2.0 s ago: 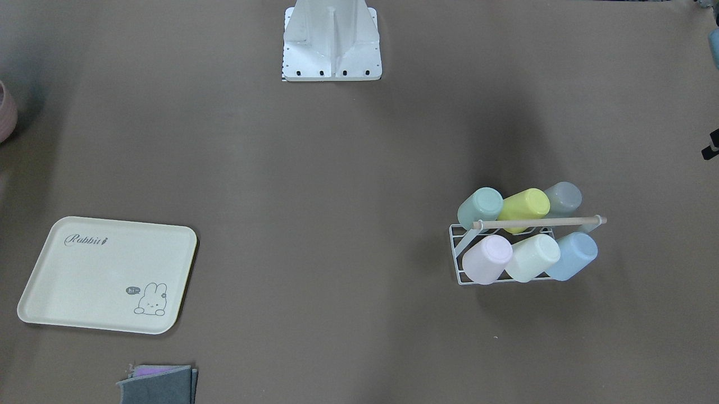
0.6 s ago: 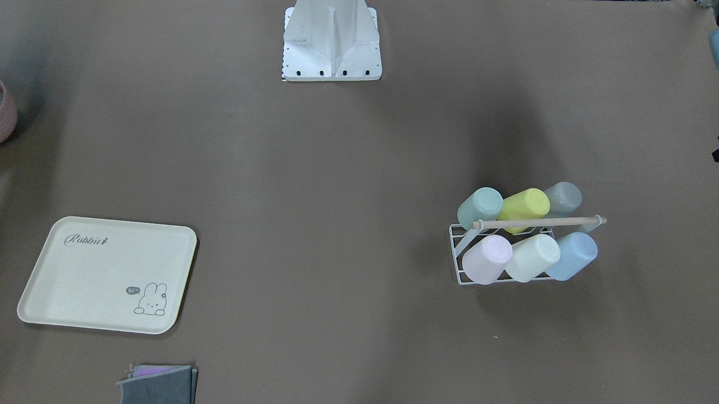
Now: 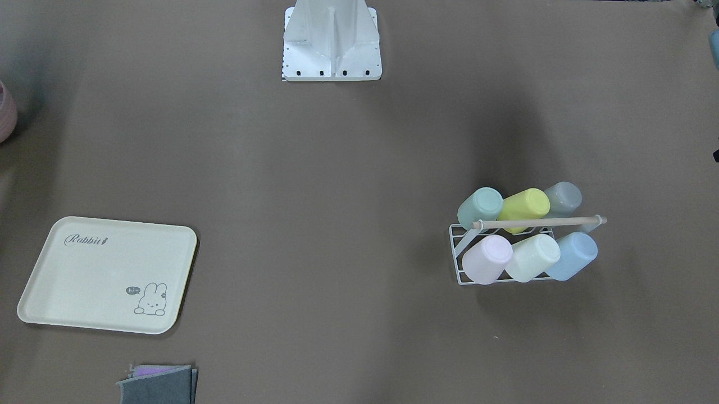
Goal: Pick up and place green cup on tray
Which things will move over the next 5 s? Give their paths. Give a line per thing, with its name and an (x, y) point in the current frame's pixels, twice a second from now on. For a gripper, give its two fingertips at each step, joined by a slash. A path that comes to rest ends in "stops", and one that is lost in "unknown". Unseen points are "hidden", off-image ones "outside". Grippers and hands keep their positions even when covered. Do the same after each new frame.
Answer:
robot's left gripper: outside/(715, 160) outside/(715, 161) outside/(701, 165) (701, 175)/(652, 166) (658, 174)/(610, 157) (637, 177)/(591, 151) (590, 171)/(552, 142) (543, 160)/(521, 132) (500, 165)/(491, 136) (481, 173)/(484, 143) (467, 188)/(482, 157)
robot's right gripper: outside outside outside outside outside outside (33, 229)/outside (49, 234)/(7, 233) (51, 243)/(11, 244) (50, 252)/(19, 252) (49, 255)/(25, 255)

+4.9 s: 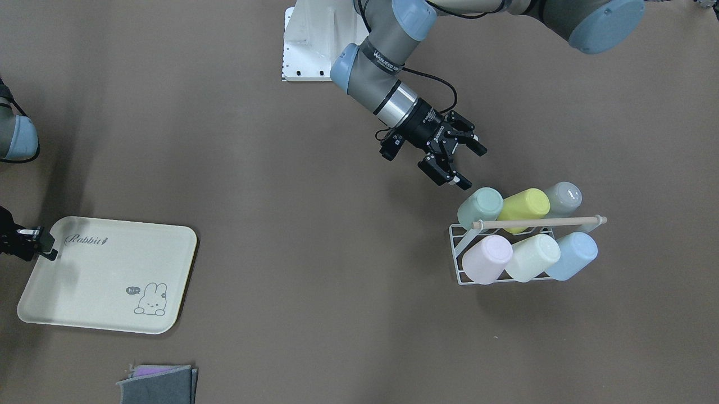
white rabbit tray: (108, 275) (108, 275) (108, 275) (110, 275) (121, 273) (133, 271) (156, 267) (201, 255) (246, 244) (284, 240) (313, 241)
robot's left gripper: (469, 187)/(483, 155) (454, 195)/(474, 164) (455, 205)/(477, 175) (457, 212)/(479, 182) (465, 213)/(484, 185) (475, 212)/(494, 184) (474, 215)/(494, 186) (470, 219)/(490, 191) (469, 221)/(489, 193) (484, 224)/(503, 196) (493, 225)/(509, 199)
robot's right gripper: (49, 254)/(25, 255) (47, 255)/(28, 255) (46, 256)/(27, 256) (43, 257)/(28, 257) (39, 259)/(37, 259) (51, 262)/(49, 262) (66, 258)/(63, 258) (132, 243)/(130, 243) (180, 237)/(179, 238) (207, 240)/(205, 241) (237, 239)/(235, 239)

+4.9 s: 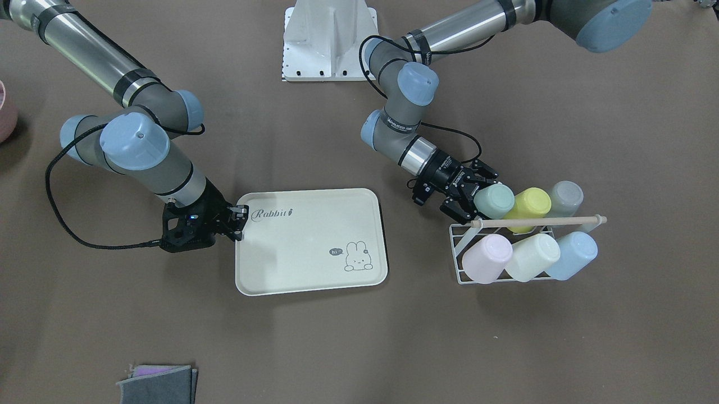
green cup: (490, 202) (493, 193) (496, 178) (495, 164) (475, 151) (427, 172) (380, 192) (332, 212) stops
white rabbit tray: (311, 241) (321, 238) (329, 235) (336, 233) stops
robot's left gripper: (493, 225)/(509, 199) (498, 220)/(512, 197) (504, 200)/(518, 176) (502, 183)/(516, 159) (482, 171)/(485, 153) (441, 174)/(429, 167) (381, 201)/(356, 198) (347, 230)/(316, 225) (346, 228)/(314, 224) (344, 226)/(313, 224) (348, 231)/(317, 230)
robot's right gripper: (235, 240)/(233, 240) (247, 235)/(245, 236) (261, 230)/(259, 231) (263, 231)/(249, 233) (234, 240)/(196, 241) (171, 228)/(124, 228) (108, 203)/(54, 205) (24, 175)/outside outside outside outside

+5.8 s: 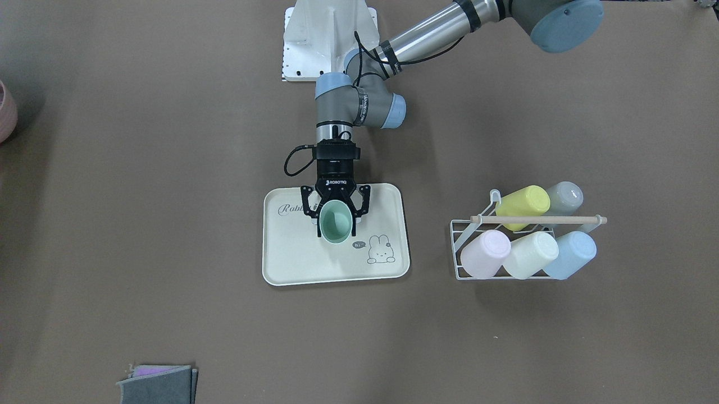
robot's left gripper: (350, 236)/(320, 237) (348, 240)/(317, 241) (347, 240)/(317, 240) (353, 235)/(312, 236) (361, 225)/(318, 225) (357, 214)/(312, 211) (355, 229)/(306, 216) (448, 280)/(394, 264) (639, 288)/(577, 275) outside/(695, 225) outside/(704, 173)

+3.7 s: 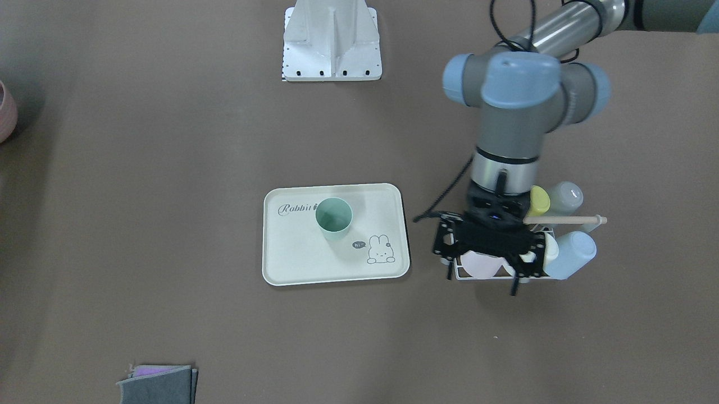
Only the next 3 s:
robot's left gripper: (508, 292)/(452, 277) (700, 271)/(637, 262) outside/(700, 205) outside/(710, 160) outside outside outside

